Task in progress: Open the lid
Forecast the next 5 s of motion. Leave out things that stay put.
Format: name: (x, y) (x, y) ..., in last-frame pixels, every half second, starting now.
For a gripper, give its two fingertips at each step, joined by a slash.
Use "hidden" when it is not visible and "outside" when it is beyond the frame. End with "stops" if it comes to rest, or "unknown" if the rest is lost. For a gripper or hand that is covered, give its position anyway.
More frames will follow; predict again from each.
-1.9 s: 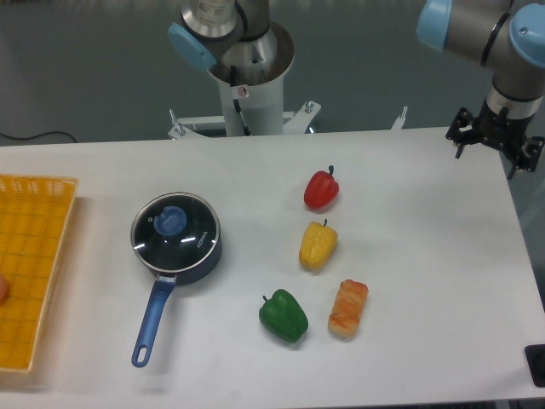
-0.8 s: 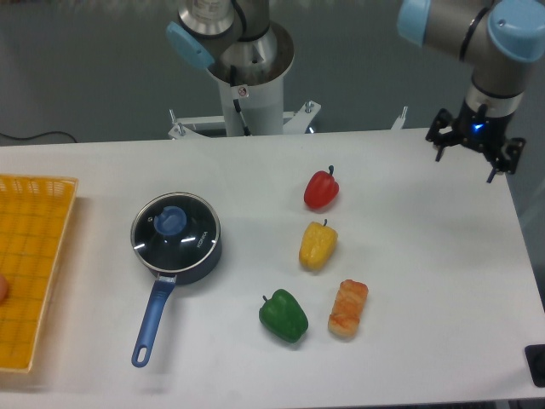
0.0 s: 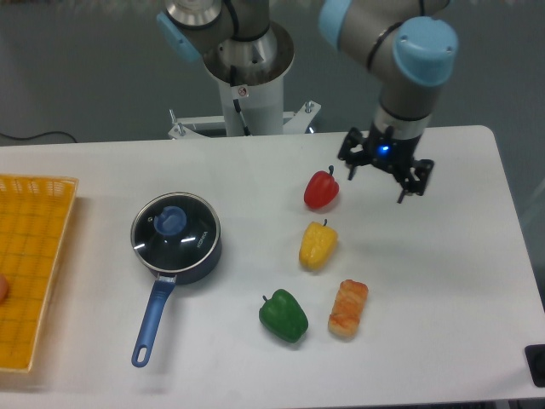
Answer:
gripper: (397, 196)/(352, 175) (364, 207)/(319, 187) (355, 208)/(309, 190) (333, 213)/(286, 196) (326, 215)/(281, 198) (298, 222)/(255, 201) (293, 225)/(249, 204) (296, 228)/(252, 208) (268, 228)/(224, 209) (234, 217)/(192, 198) (196, 219)/(156, 201)

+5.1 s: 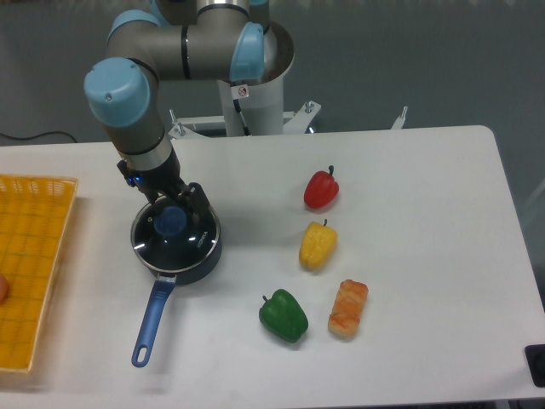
gripper: (194, 219)/(154, 201) (191, 216)/(153, 198) (191, 222)/(153, 204) (192, 227)/(155, 209) (195, 232)/(157, 214) (196, 235)/(159, 217) (195, 236)/(160, 219) (193, 235)/(163, 220) (193, 235)/(165, 221) (191, 234)/(166, 222) (189, 231)/(164, 218)

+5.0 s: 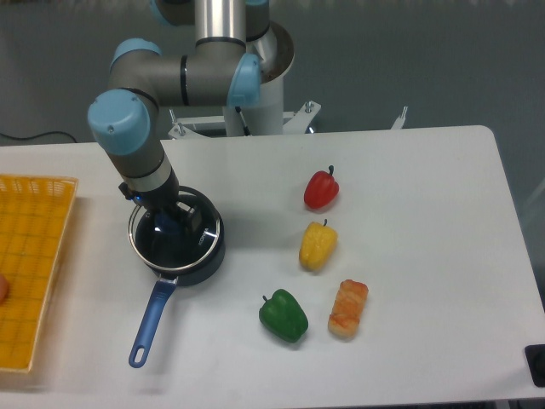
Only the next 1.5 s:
glass lid with blue knob: (175, 228) (183, 226) (213, 225) (248, 225)
gripper: (189, 231)/(164, 218) (197, 229)/(171, 216) (226, 227)/(199, 215) (274, 228)/(247, 214)

